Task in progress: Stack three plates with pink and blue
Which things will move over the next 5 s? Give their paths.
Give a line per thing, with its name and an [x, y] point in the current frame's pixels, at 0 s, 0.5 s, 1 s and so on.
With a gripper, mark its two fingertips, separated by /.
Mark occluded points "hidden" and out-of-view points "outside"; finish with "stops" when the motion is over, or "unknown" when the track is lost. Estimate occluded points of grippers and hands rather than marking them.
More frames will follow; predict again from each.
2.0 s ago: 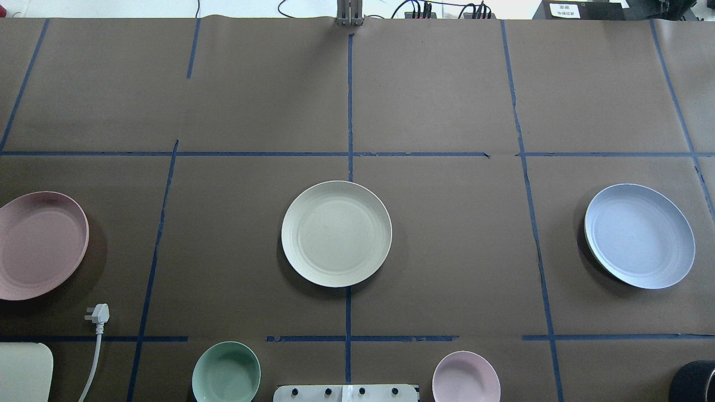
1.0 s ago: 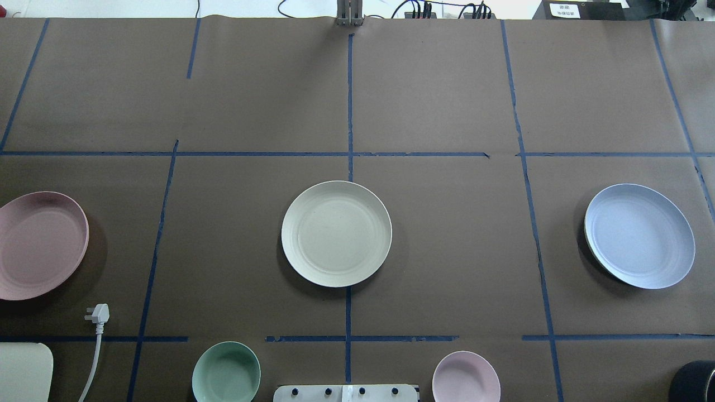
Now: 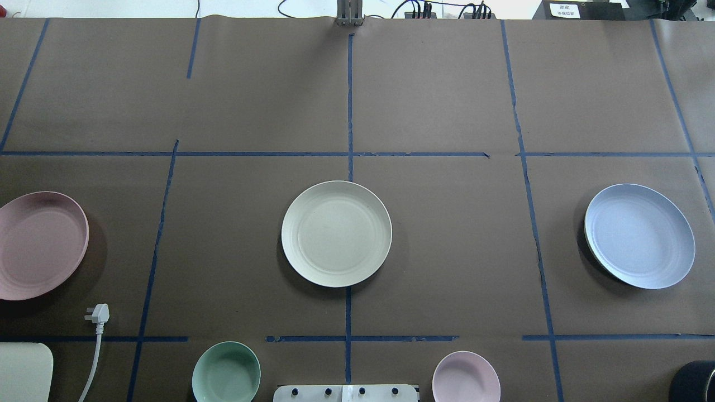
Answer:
pink plate: [35, 246] [35, 246] [35, 246] [35, 246] [40, 246] [47, 240] [44, 220] [97, 183] [184, 174] [319, 222] [332, 234]
robot's left gripper: outside outside outside outside outside outside outside [43, 171]/[45, 171] [167, 201]/[169, 200] [262, 239]/[264, 238] [275, 251]/[278, 250]

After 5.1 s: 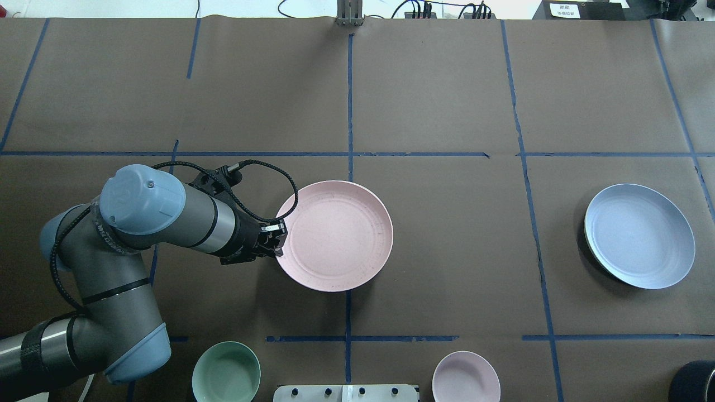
blue plate: [639, 236] [639, 236] [639, 236] [639, 236] [639, 236] [639, 236] [639, 236] [639, 236] [639, 237] [642, 209] [613, 162]
robot's left gripper: [276, 251]/[278, 250] [277, 251]/[279, 250] [265, 251]/[291, 238] [237, 241]/[278, 220] [195, 241]/[241, 223] [145, 246]/[193, 232] [111, 239]/[162, 227] [106, 237]/[156, 225] [105, 237]/[155, 224] [86, 234]/[137, 221] [20, 203]/[73, 199]
robot's right gripper: outside outside outside outside outside [687, 216]/outside [672, 230]/[706, 230] [671, 234]/[693, 233] [676, 231]/[679, 231] [693, 205]/[695, 205] [662, 159]/[663, 159]

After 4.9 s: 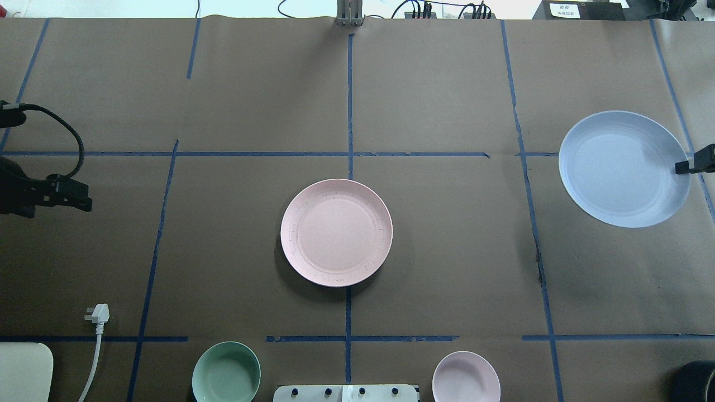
blue plate: [624, 169] [536, 129] [418, 154] [391, 178] [364, 202] [337, 226] stops
robot's left gripper: [28, 208]/[81, 203] outside/[9, 174] outside outside outside outside outside outside outside outside outside
robot's right gripper: [668, 165]/[670, 165] [584, 132]/[585, 133] [468, 166]/[470, 167] [405, 220]/[407, 221] [386, 235]/[388, 235] [386, 232]/[388, 232] [376, 226]/[402, 232] [396, 203]/[438, 213] [481, 174]/[525, 172] [584, 156]/[626, 147] [682, 161]/outside

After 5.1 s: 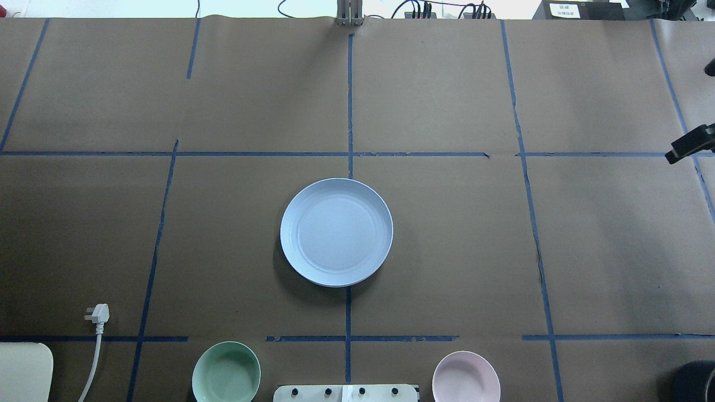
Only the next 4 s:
robot's right gripper: [698, 163]/outside outside outside stops

